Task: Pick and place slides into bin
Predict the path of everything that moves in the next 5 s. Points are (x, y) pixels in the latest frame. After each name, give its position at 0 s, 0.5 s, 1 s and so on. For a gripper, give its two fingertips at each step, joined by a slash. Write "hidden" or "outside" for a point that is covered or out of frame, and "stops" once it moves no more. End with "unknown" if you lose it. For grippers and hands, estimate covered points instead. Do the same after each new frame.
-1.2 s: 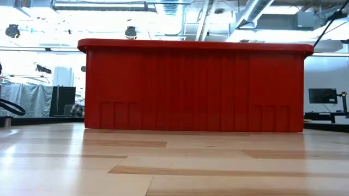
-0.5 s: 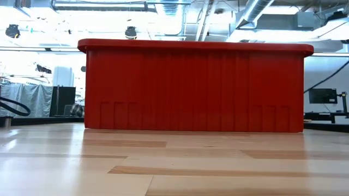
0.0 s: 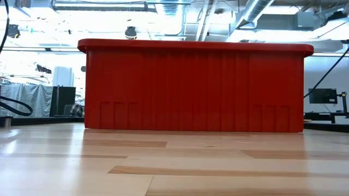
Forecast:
robot's left gripper: outside outside outside (90, 15)/(84, 7) (79, 12)/(73, 5) (76, 28)/(70, 22) (77, 27)/(72, 20) (78, 28)/(73, 21) (78, 32)/(73, 25) (78, 36)/(73, 30) (78, 36)/(73, 30)
robot's right gripper: outside outside outside outside outside/(342, 3) outside/(343, 7) outside outside stops

